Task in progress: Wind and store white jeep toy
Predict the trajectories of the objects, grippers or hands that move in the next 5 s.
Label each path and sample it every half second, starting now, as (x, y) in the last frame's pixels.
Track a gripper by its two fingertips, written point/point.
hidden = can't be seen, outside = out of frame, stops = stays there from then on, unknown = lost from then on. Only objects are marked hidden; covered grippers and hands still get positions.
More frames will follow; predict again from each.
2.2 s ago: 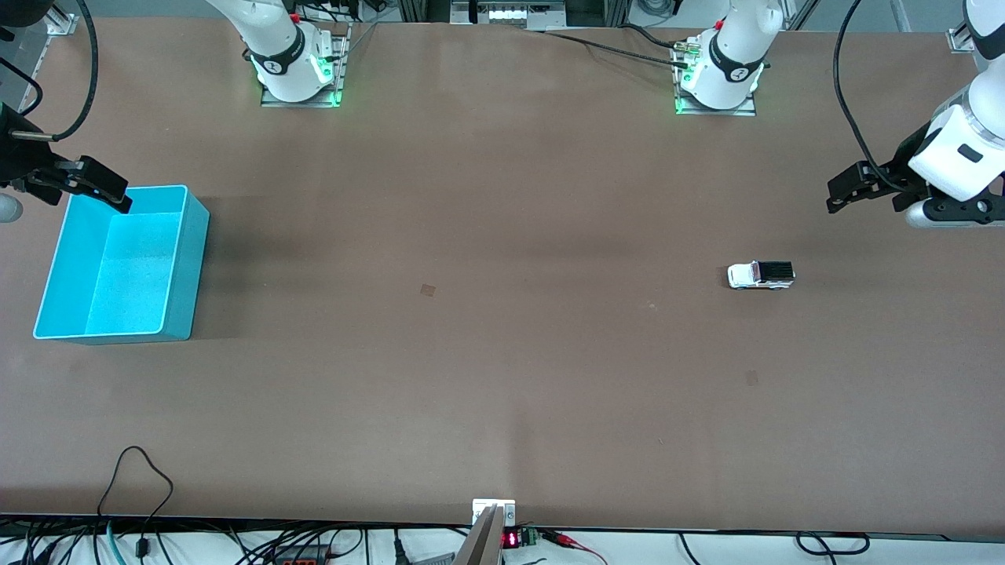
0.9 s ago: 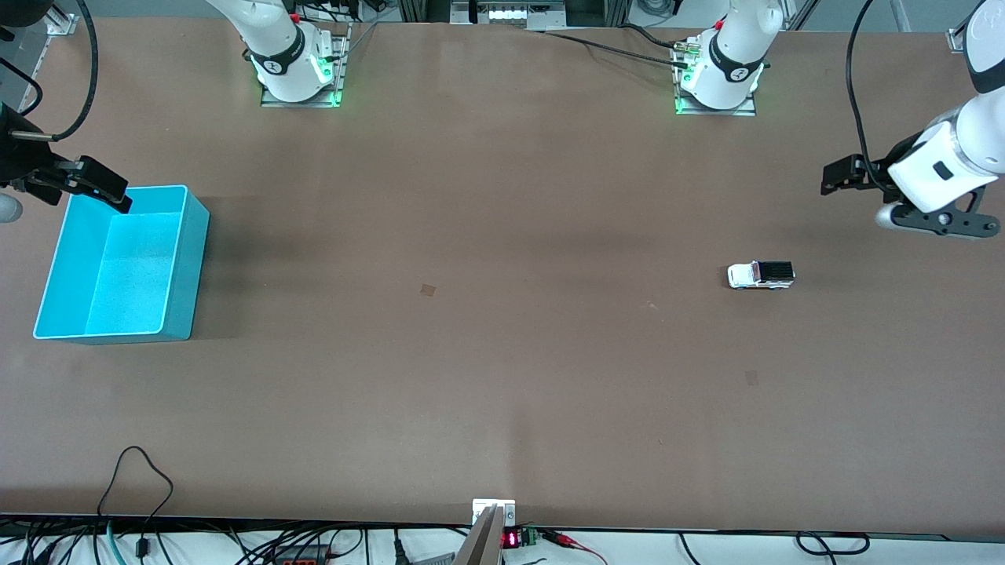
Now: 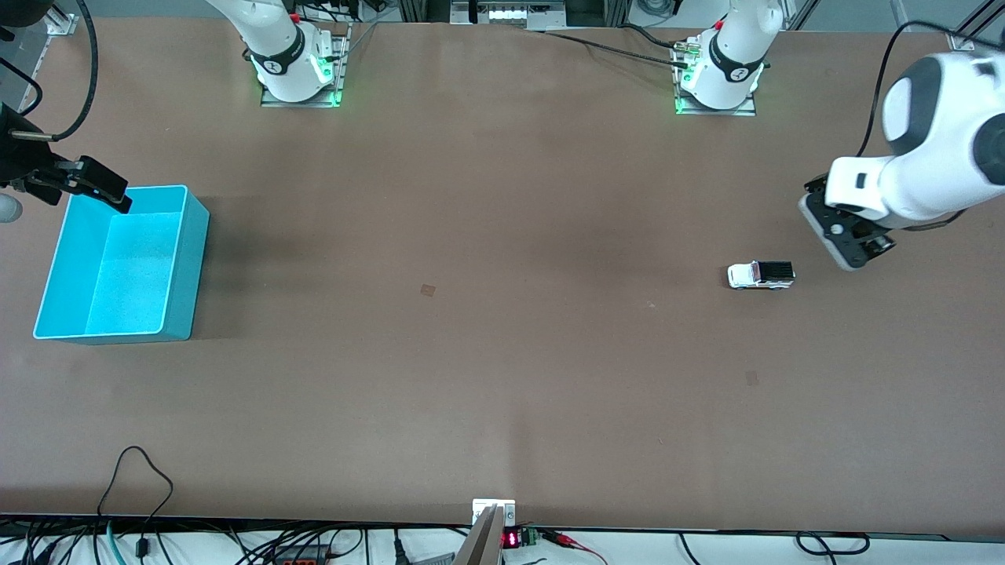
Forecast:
white toy jeep: (762, 275) (762, 275) (762, 275) (762, 275) (762, 275) (762, 275) (775, 275) (828, 275) (862, 275) stops
robot's left gripper: (808, 206)/(837, 247) (793, 232)/(809, 272) (784, 247)/(793, 286) (770, 250)/(778, 287) (762, 259)/(767, 284) (763, 262)/(767, 282) (775, 262)/(779, 282) (832, 263)/(836, 283) (867, 263)/(872, 282) stops

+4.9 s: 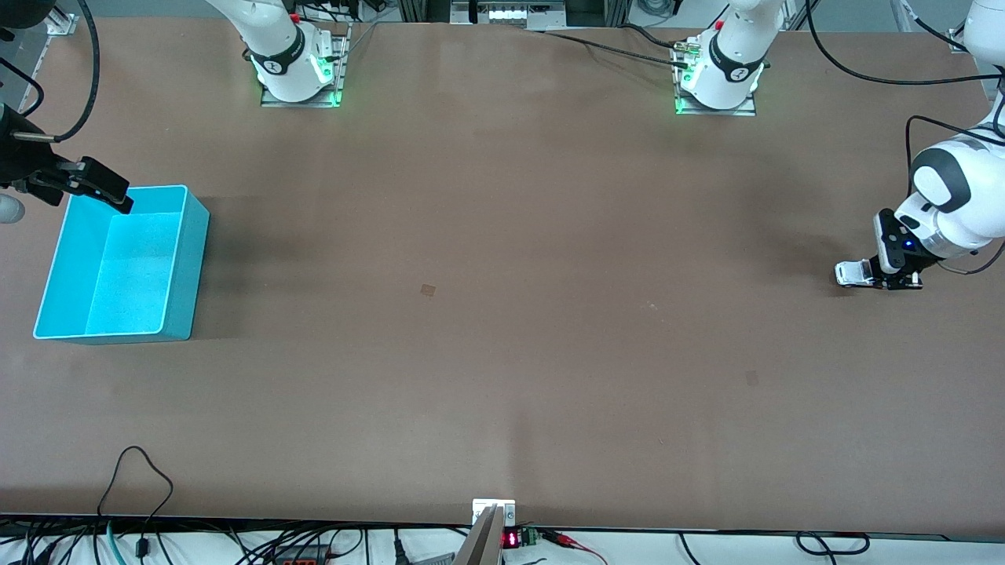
white toy jeep: (870, 275) (864, 273) (842, 272) (783, 272) (681, 270) (553, 269) (421, 266) (305, 263) (231, 261) stops
robot's left gripper: (872, 263)/(876, 283) (863, 258)/(867, 284) (871, 252)/(873, 291) (893, 238)/(901, 280) (890, 224)/(909, 266) (863, 223)/(901, 257) (848, 234)/(906, 244) (860, 248)/(919, 249) (859, 234)/(916, 234) stops
robot's right gripper: (62, 200)/(126, 208) (62, 201)/(126, 208) (63, 201)/(127, 208) (63, 201)/(127, 208) (63, 201)/(127, 208) (63, 201)/(127, 208) (63, 201)/(127, 208) (63, 201)/(127, 208) (67, 202)/(131, 209) (62, 204)/(126, 203) (74, 214)/(134, 188)

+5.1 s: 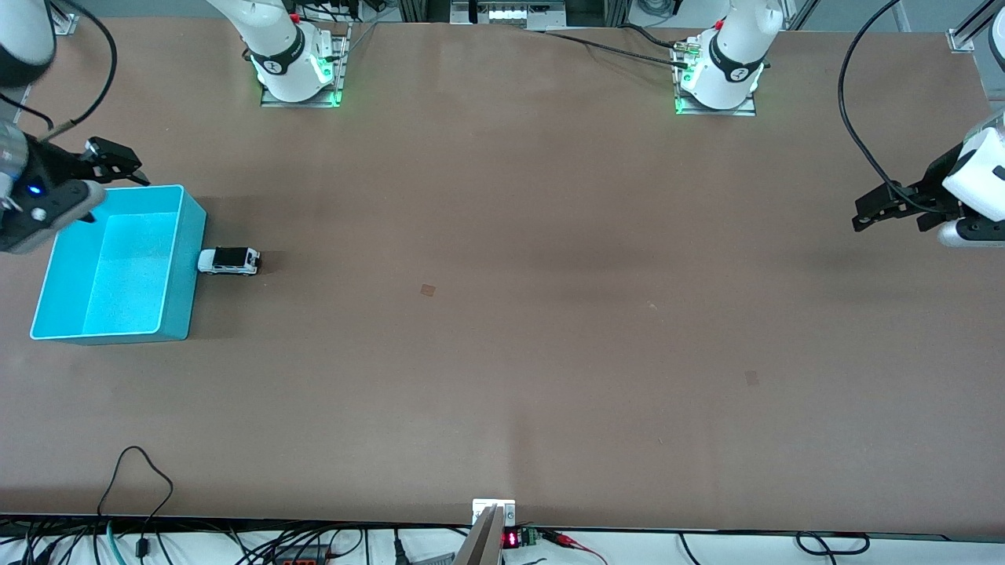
white toy jeep: (231, 261) (231, 261) (231, 261) (231, 261) (231, 261) (231, 261) (230, 262) (228, 274) (215, 289) (182, 288) (146, 273)
robot's right gripper: (91, 215)/(142, 182) (136, 267)/(156, 219) (177, 300)/(186, 255) (212, 287)/(222, 247) (220, 282)/(230, 243) (223, 280)/(234, 242) (227, 275)/(234, 250) (230, 279)/(235, 260) (215, 305)/(226, 284) (171, 298)/(192, 280) (114, 279)/(139, 270)

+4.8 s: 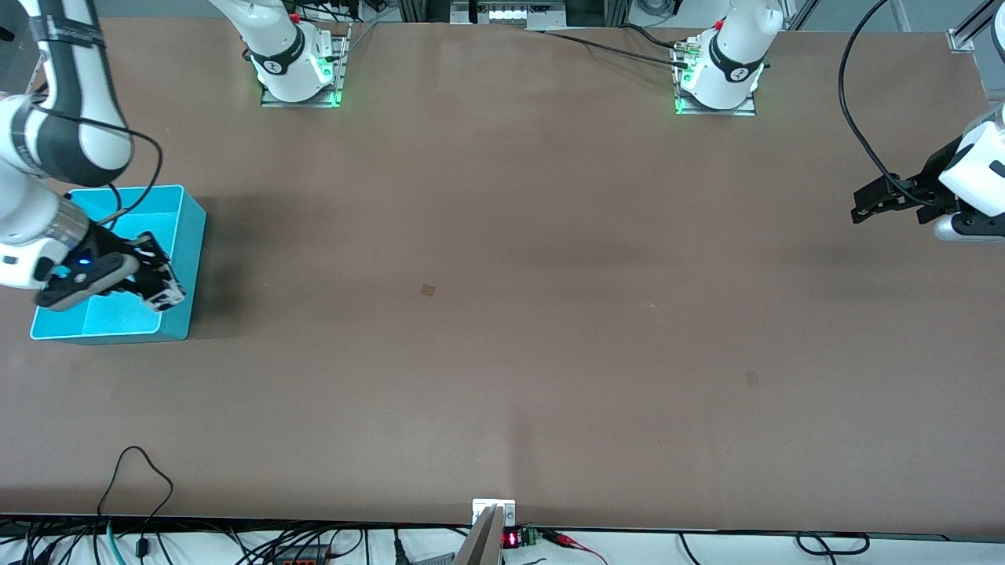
white toy jeep: (157, 282) (132, 262) (127, 254) (136, 255) (143, 258) stops
robot's right gripper: (143, 291)/(167, 277) (91, 265)/(115, 260) (115, 260)/(137, 257) (125, 264)/(145, 262) (131, 265)/(151, 263) (102, 271)/(144, 267) (78, 272)/(128, 260) (59, 278)/(115, 259) (69, 267)/(128, 251) (85, 224)/(144, 221) (99, 200)/(160, 197)

